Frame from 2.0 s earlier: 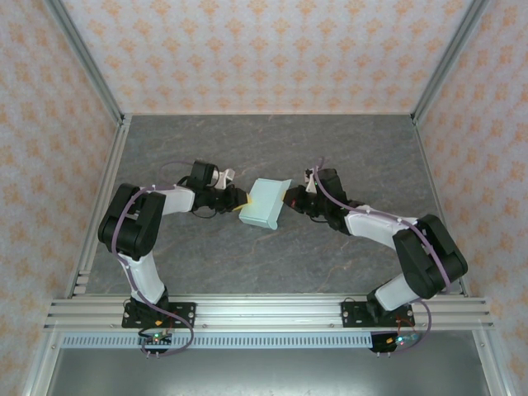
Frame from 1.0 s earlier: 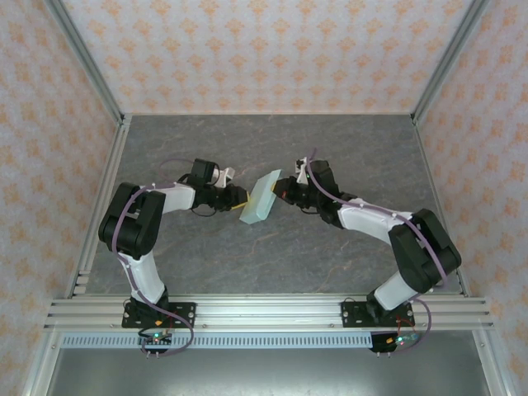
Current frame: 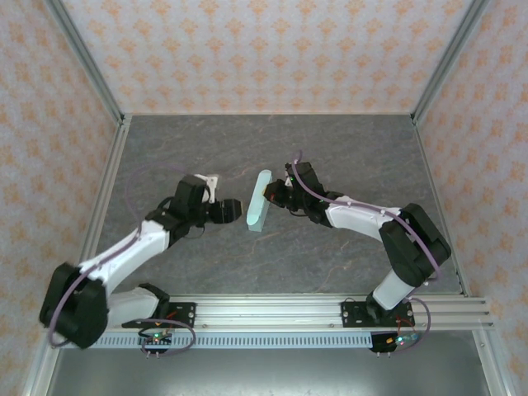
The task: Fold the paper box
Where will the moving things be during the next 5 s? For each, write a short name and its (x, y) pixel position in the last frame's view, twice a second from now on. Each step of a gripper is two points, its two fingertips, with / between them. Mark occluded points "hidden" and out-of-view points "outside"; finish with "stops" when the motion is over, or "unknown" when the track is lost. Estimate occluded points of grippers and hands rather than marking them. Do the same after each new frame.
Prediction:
light blue paper box: (259, 201) (259, 201) (260, 201) (263, 201) (266, 200) (270, 203) (268, 213) stops
robot's left gripper: (223, 207)/(240, 207) (235, 214)/(258, 224) (244, 212)/(263, 220) (250, 210)/(262, 215) (249, 205)/(259, 211) (250, 206)/(255, 216) stops
robot's right gripper: (265, 192)/(265, 192) (266, 192)/(266, 192) (266, 192)/(266, 192) (266, 191)/(266, 191) (281, 186)/(290, 188) (308, 188)/(319, 185) (305, 208)/(316, 201) (305, 211)/(316, 203) (299, 209)/(307, 203) (297, 207)/(301, 203) (297, 205)/(303, 200)

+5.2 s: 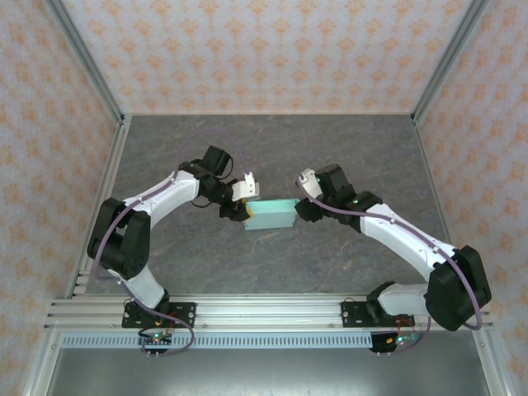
robot's left gripper: (252, 206)/(252, 216) (252, 206)/(252, 216) (252, 205)/(252, 215) (252, 207)/(253, 216) (253, 206)/(253, 216) (253, 206)/(254, 215) (253, 205)/(254, 214) (254, 203)/(255, 214) (250, 199)/(253, 215) (241, 190)/(249, 206) (245, 196)/(252, 204)

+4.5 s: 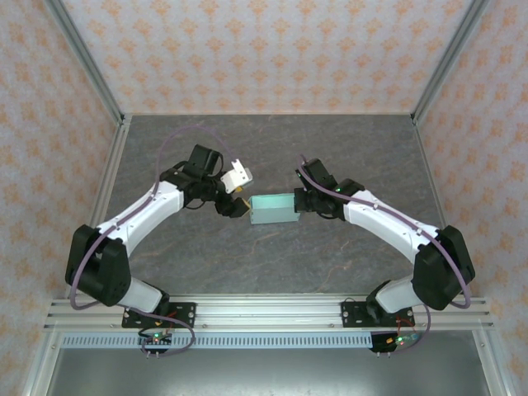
robot's left gripper: (241, 190)/(249, 207) (245, 196)/(252, 204) (248, 199)/(250, 200) (249, 199)/(250, 200) (249, 197)/(249, 198) (250, 196)/(251, 196) (251, 194)/(251, 194) (251, 193)/(251, 193) (250, 193)/(250, 193) (249, 196)/(249, 196) (249, 200)/(249, 200)

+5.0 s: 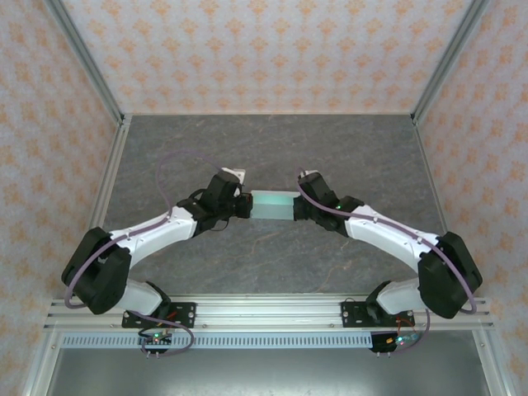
robot's left gripper: (249, 200)/(249, 200) (236, 200)/(246, 201) (243, 194)/(258, 192) (251, 198)/(260, 195) (251, 198)/(258, 195) (251, 198)/(257, 195) (251, 198)/(257, 195) (252, 199)/(256, 197) (252, 200)/(255, 198) (252, 197)/(254, 196) (252, 205)/(257, 204)
robot's right gripper: (302, 202)/(302, 202) (304, 203)/(305, 203) (305, 203)/(305, 203) (304, 203)/(304, 203) (303, 205)/(309, 205) (299, 207)/(311, 205) (301, 192)/(312, 195) (300, 201)/(306, 203) (300, 198)/(304, 199) (301, 195)/(304, 197) (301, 204)/(305, 205)

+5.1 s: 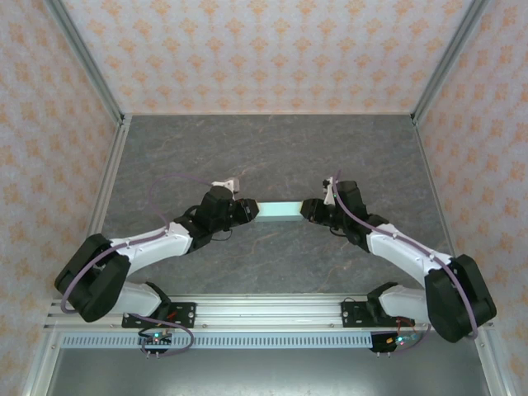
light blue paper box: (279, 210) (278, 210) (277, 210) (274, 198) (271, 175) stops
robot's left gripper: (253, 208)/(258, 207) (247, 231)/(254, 229) (244, 215)/(256, 212) (250, 200)/(258, 198) (246, 179)/(259, 176) (197, 170)/(221, 168) (144, 198)/(175, 190) (148, 196)/(177, 190) (161, 186)/(189, 184) stops
robot's right gripper: (302, 207)/(306, 208) (303, 227)/(308, 228) (297, 219)/(307, 221) (289, 201)/(297, 203) (287, 174)/(297, 177) (326, 158)/(350, 161) (367, 192)/(398, 201) (355, 188)/(385, 193) (357, 184)/(384, 190) stops

